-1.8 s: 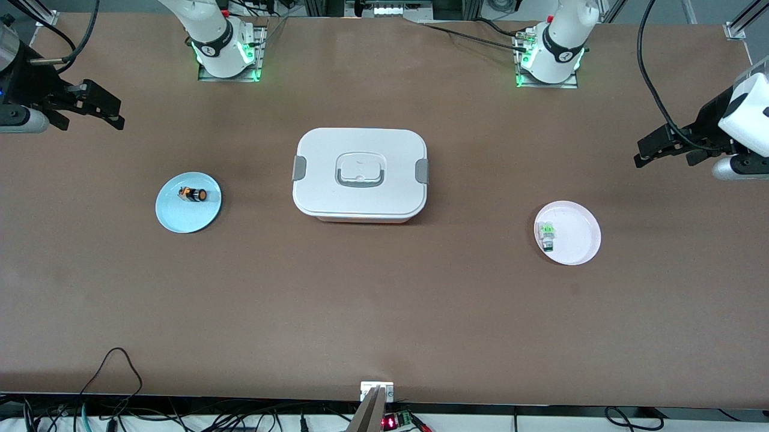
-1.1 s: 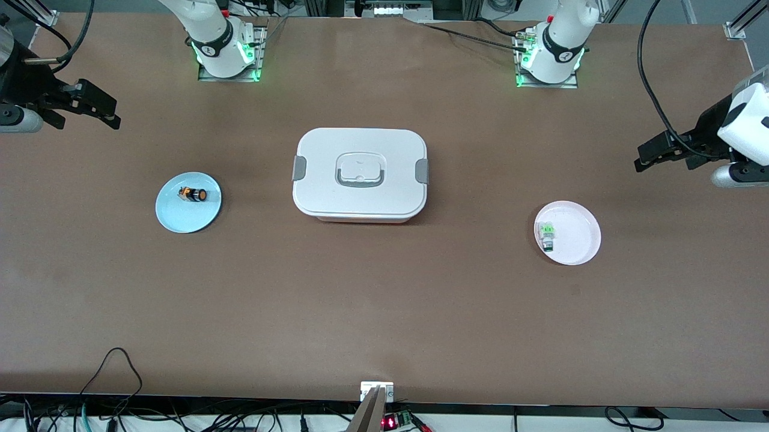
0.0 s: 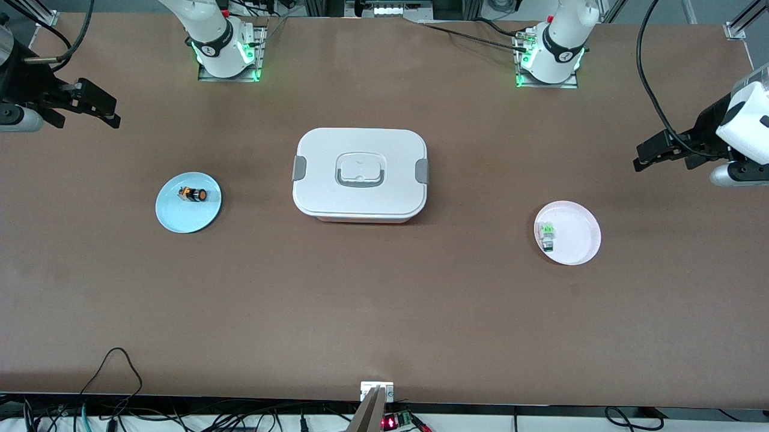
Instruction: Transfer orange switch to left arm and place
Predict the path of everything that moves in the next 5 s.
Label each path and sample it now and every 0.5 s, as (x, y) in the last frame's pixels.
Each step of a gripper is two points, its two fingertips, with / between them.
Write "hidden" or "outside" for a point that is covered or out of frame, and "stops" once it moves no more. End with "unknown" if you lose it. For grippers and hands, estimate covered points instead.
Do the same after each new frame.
robot's right gripper: (66, 124)/(116, 124) (65, 124)/(116, 124) (66, 124)/(116, 124) (66, 125)/(116, 125) (66, 125)/(117, 125) (66, 125)/(117, 125) (85, 135)/(133, 136) (116, 168)/(155, 171) (147, 186)/(182, 188) (160, 197)/(191, 198) (167, 192)/(197, 193)

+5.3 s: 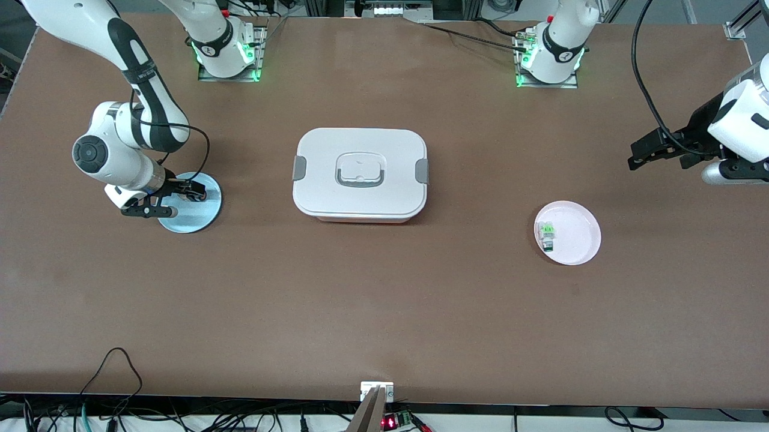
orange and black switch: (192, 193) (192, 193) (192, 193) (192, 201) (225, 202) (284, 186) (350, 142) (401, 104) (422, 96) stops
robot's left gripper: (632, 165)/(679, 164) (629, 159)/(677, 162) (625, 151)/(675, 155) (632, 145)/(682, 149) (592, 139)/(640, 147) (540, 122)/(575, 137) (497, 111)/(511, 125) (479, 113)/(481, 111) (454, 117)/(457, 107) (430, 105)/(437, 97) (410, 99)/(418, 93)
robot's right gripper: (170, 193)/(200, 194) (174, 194)/(203, 195) (180, 195)/(202, 195) (171, 210)/(195, 208) (189, 221)/(216, 211) (274, 201)/(302, 181) (342, 158)/(369, 131) (397, 123)/(424, 90) (414, 119)/(441, 85) stops

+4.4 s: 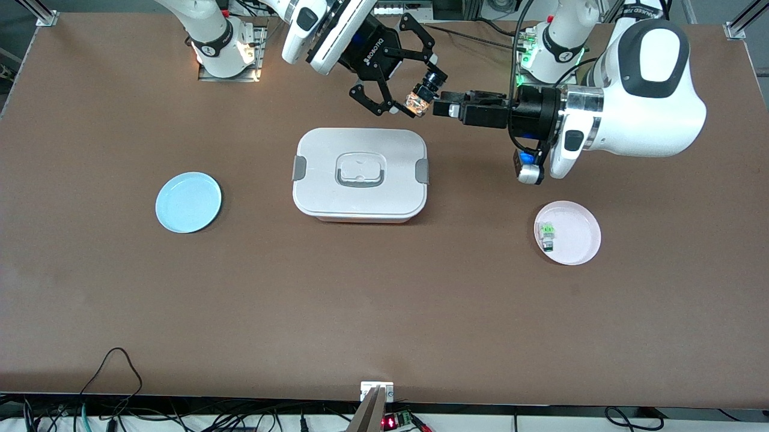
orange and black switch: (424, 95) (424, 95) (424, 95) (446, 111) (482, 137) (520, 164) (558, 199) (576, 225) stops
robot's left gripper: (437, 107)/(442, 99) (413, 101)/(422, 94) (408, 97)/(412, 94) (412, 98)/(417, 96) (459, 138)/(463, 135) (507, 171)/(516, 169) (562, 202)/(574, 202) (574, 230)/(585, 231) (570, 235)/(583, 236) (580, 237)/(614, 238) (611, 185)/(657, 188)
robot's right gripper: (416, 116)/(444, 81) (417, 116)/(444, 81) (417, 115)/(445, 81) (420, 115)/(448, 79) (413, 113)/(450, 67) (381, 145)/(418, 105) (294, 187)/(329, 160) (222, 194)/(260, 177) (149, 192)/(190, 185) (97, 176)/(140, 174) (74, 162)/(121, 163)

